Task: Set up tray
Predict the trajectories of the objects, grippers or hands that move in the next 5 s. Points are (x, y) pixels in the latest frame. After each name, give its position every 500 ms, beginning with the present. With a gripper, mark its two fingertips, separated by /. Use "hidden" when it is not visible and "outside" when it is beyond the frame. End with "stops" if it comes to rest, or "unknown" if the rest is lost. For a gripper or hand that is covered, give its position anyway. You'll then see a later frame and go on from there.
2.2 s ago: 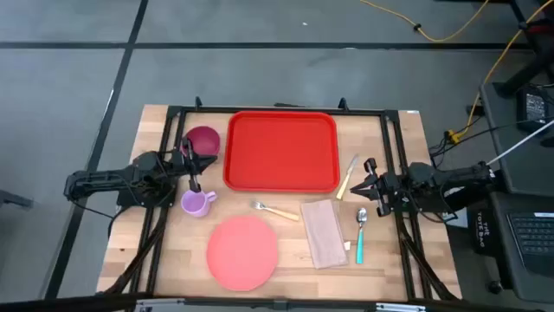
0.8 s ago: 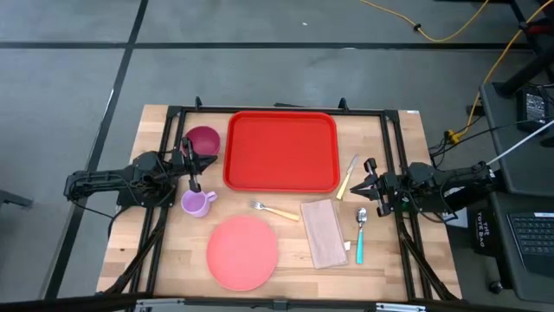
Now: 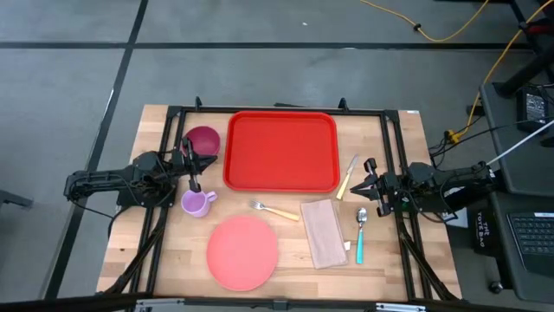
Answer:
robot's right gripper: (351, 191)/(350, 189) (351, 191)/(350, 189) (351, 191)/(350, 189) (351, 191)/(350, 189) (351, 191)/(350, 189) (351, 191)/(350, 189) (351, 191)/(350, 189) (350, 191)/(350, 190) (350, 191)/(350, 190) (349, 180)/(349, 179) (348, 178)/(348, 177)

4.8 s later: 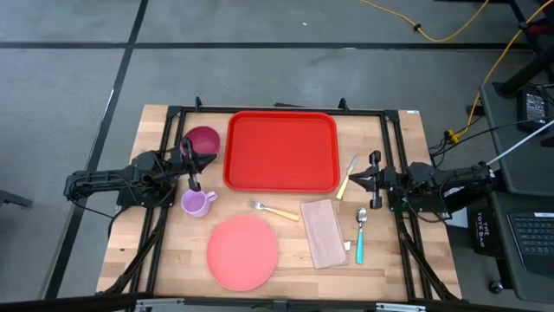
robot's left gripper: (217, 156)/(217, 156) (219, 158)/(219, 158) (225, 157)/(225, 157) (230, 163)/(230, 163) (228, 172)/(228, 172) (217, 187)/(217, 187) (207, 197)/(207, 197) (208, 195)/(208, 195) (204, 191)/(209, 195) (196, 187)/(203, 194) (189, 194)/(195, 200)
robot's right gripper: (349, 178)/(349, 176) (349, 170)/(349, 168) (350, 166)/(350, 164) (350, 166)/(350, 164) (350, 166)/(350, 164) (350, 166)/(350, 164) (350, 166)/(351, 163) (350, 166)/(351, 163) (350, 166)/(351, 163) stops

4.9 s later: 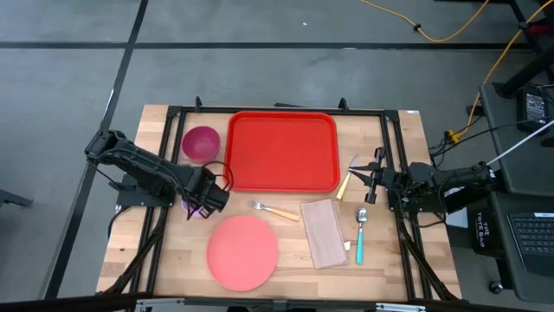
lavender mug: (197, 203) (197, 203) (197, 203) (197, 203) (197, 203) (197, 203) (197, 202) (198, 200) (200, 196) (217, 185) (230, 172)
robot's left gripper: (187, 193)/(193, 199) (191, 194)/(197, 201) (203, 201)/(208, 207) (203, 201)/(209, 207) (203, 200)/(210, 206) (201, 206)/(206, 211) (201, 208)/(205, 211) (203, 209)/(204, 209) (204, 208)/(204, 208) (215, 195)/(215, 195) (222, 181)/(222, 181)

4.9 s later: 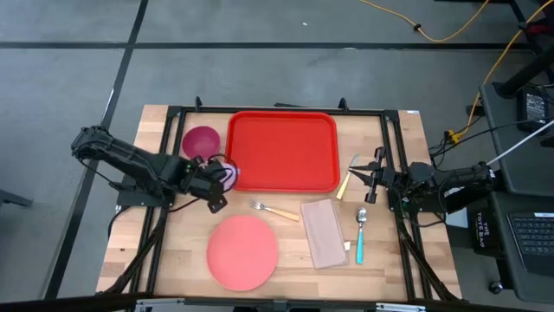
lavender mug: (226, 175) (244, 158) (248, 141) (253, 124) (255, 117) (254, 118) (253, 120) stops
robot's left gripper: (220, 183)/(220, 183) (235, 162)/(235, 162) (246, 133)/(246, 133) (249, 122)/(249, 122) (245, 124)/(245, 124) (250, 121)/(250, 121) (250, 123)/(250, 123) (250, 126)/(250, 126) (251, 127)/(251, 127) stops
robot's right gripper: (349, 170)/(349, 167) (350, 165)/(351, 163) (353, 156)/(354, 154) stops

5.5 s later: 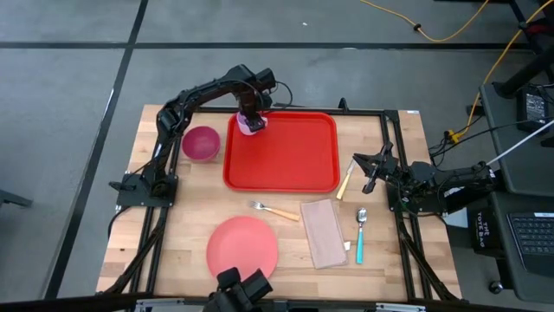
robot's left gripper: (250, 122)/(252, 127) (240, 117)/(243, 122) (237, 122)/(240, 127) (231, 141)/(234, 146) (245, 147)/(248, 153) (248, 169)/(250, 175) (234, 190)/(237, 195) (229, 207)/(232, 212) (226, 213)/(229, 218) (226, 214)/(229, 219) (227, 220)/(229, 225)

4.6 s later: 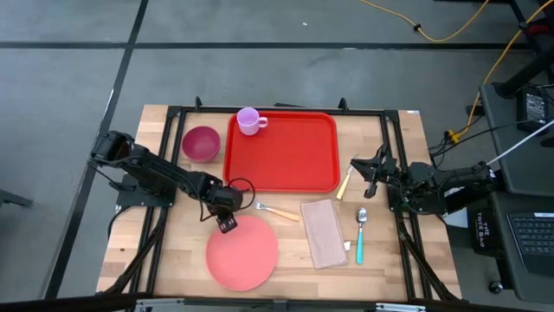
pink plate: (242, 252) (242, 252) (242, 253) (245, 257) (247, 249) (252, 237) (261, 214) (267, 189) (262, 168) (257, 161) (257, 160)
robot's left gripper: (226, 216)/(229, 221) (226, 221)/(229, 226) (227, 224)/(228, 227) (231, 228)/(231, 228) (231, 221)/(231, 221) (233, 209)/(233, 209) (237, 193)/(237, 193) (243, 176)/(243, 176) (231, 151)/(231, 151) (231, 142)/(231, 142) (235, 143)/(235, 143)

